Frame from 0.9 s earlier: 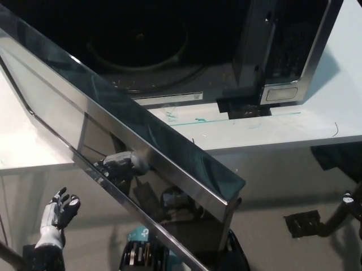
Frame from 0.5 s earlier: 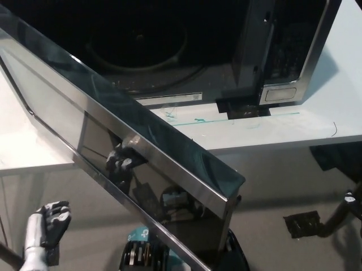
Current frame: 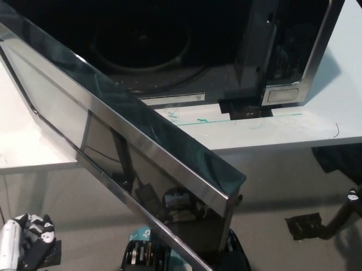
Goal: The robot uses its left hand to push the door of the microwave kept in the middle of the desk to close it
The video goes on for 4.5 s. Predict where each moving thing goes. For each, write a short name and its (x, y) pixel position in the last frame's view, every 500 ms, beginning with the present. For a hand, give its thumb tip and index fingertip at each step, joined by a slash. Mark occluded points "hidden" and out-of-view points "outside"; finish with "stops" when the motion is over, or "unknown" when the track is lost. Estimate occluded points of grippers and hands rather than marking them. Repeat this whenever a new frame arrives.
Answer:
microwave door with black glass and steel trim: (119, 139) (127, 128) (137, 108) (149, 75) (149, 55) (140, 53) stops
left hand: (47, 217)/(38, 226) (95, 162)/(84, 164) (139, 122)/(127, 117) (145, 92)/(136, 82) (147, 75)/(139, 67) (136, 60)/(127, 54) (99, 128)/(87, 131) (90, 186)/(80, 187) (87, 213)/(78, 215) (78, 186)/(71, 194)
right hand: (352, 191)/(361, 186) (352, 195)/(361, 189) (352, 197)/(361, 191) (353, 198)/(361, 192) (353, 203)/(361, 198) (354, 205)/(361, 199) (352, 204)/(361, 199) (351, 205)/(361, 199) (351, 201)/(361, 195) (351, 200)/(361, 194)

